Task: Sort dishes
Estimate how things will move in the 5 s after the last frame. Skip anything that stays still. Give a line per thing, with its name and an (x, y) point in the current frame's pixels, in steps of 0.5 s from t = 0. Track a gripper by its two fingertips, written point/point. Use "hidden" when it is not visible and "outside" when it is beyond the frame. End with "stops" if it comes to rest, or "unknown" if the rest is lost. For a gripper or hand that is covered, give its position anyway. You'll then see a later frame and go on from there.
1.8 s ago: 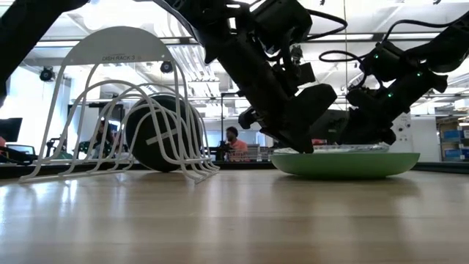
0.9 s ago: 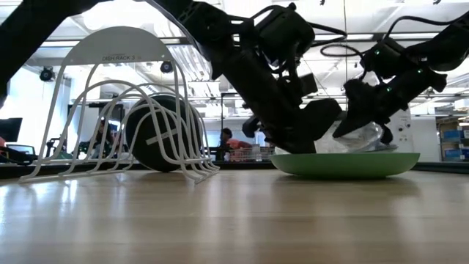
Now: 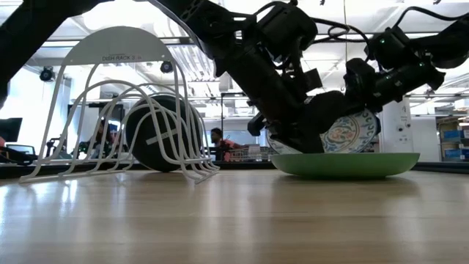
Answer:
floral patterned plate: (323, 128) (326, 124) (328, 119) (333, 105) (337, 92) (341, 73) (340, 68) (336, 67) (329, 61) (331, 48) (327, 49)
robot's left gripper: (316, 155)/(322, 156) (332, 131)/(338, 131) (325, 94)/(331, 94) (313, 52)/(318, 51) (282, 25)/(286, 23) (283, 24)/(288, 19) (271, 28)/(285, 17) (281, 39)/(300, 24) (298, 34)/(307, 28) (299, 24)/(300, 23) (294, 30)/(295, 29)
robot's right gripper: (327, 123)/(327, 124) (328, 115)/(328, 116) (332, 104)/(332, 106) (337, 90)/(337, 91) (341, 76)/(340, 78) (346, 54)/(345, 55) (343, 51)/(342, 52) (340, 48)/(339, 50) (336, 39)/(335, 40) (330, 21)/(325, 26) (328, 24)/(324, 31)

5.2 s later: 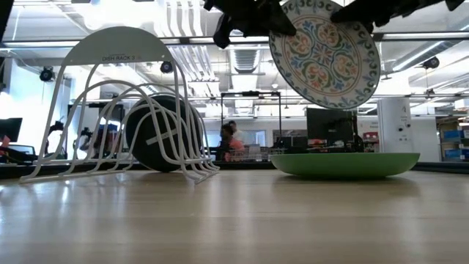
floral patterned plate: (325, 51) (305, 27) hidden hidden (289, 0) hidden hidden hidden (289, 0) stops
robot's left gripper: (293, 31)/(294, 30) (275, 16)/(276, 16) outside outside outside outside outside outside outside (250, 2)/outside (246, 8)/outside
robot's right gripper: (332, 19)/(327, 26) outside outside outside (324, 5)/outside outside (312, 5)/outside (311, 0)/outside stops

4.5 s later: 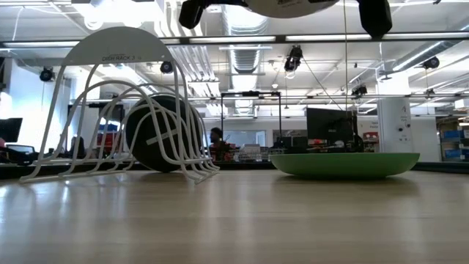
floral patterned plate: (290, 0) (291, 0) (292, 0) (292, 0) (292, 0) (295, 0) (297, 0) (299, 0) (297, 0) (284, 1) (268, 14)
robot's left gripper: (250, 2)/outside (246, 8)/outside (245, 6)/outside (242, 6)/outside (240, 6)/outside outside outside outside outside outside outside
robot's right gripper: outside outside outside outside outside outside outside outside outside outside (286, 6)/(285, 8)

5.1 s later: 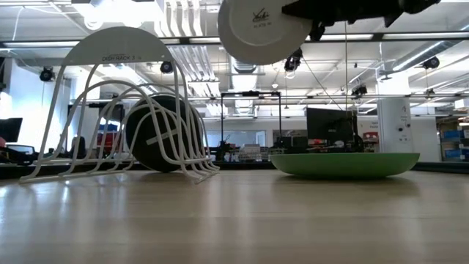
floral patterned plate: (265, 18) (253, 27) (242, 35) (231, 44) (222, 51) (213, 59) (207, 65) (205, 69) (205, 86) (205, 104) (202, 101)
robot's right gripper: (282, 11)/(281, 13) (261, 35)/(261, 36) (250, 38)/(250, 39) (241, 44)/(241, 45) (229, 45)/(229, 46) (225, 54)/(225, 55) (222, 62)/(222, 62) (220, 67)/(220, 68) (221, 80)/(221, 81) (220, 98)/(220, 98) (217, 96)/(217, 96)

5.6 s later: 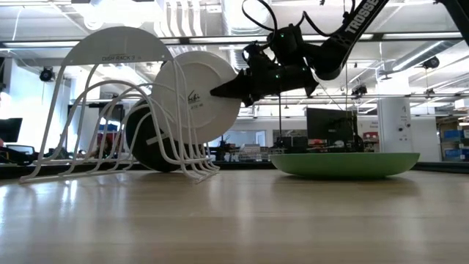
floral patterned plate: (196, 98) (197, 103) (198, 105) (196, 102) (196, 103) (194, 104) (188, 108) (181, 116) (174, 124) (171, 127) (171, 127)
robot's right gripper: (211, 91)/(211, 92) (212, 95)/(212, 96) (212, 98)/(212, 98) (211, 97)/(211, 97) (211, 97)/(211, 97) (210, 97)/(210, 97) (196, 110)/(196, 110) (188, 118)/(188, 118) (184, 121)/(185, 121) (184, 121)/(185, 122) (185, 122)/(187, 125)

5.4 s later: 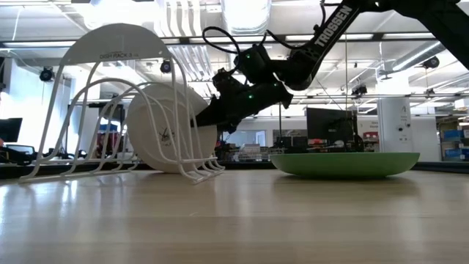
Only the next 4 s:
robot's right gripper: (188, 122)/(191, 128) (198, 120)/(200, 126) (206, 123)/(208, 130) (209, 121)/(211, 125) (206, 118)/(206, 118) (204, 115)/(204, 115) (203, 115)/(204, 116) (206, 117)/(207, 121) (214, 115)/(215, 120)

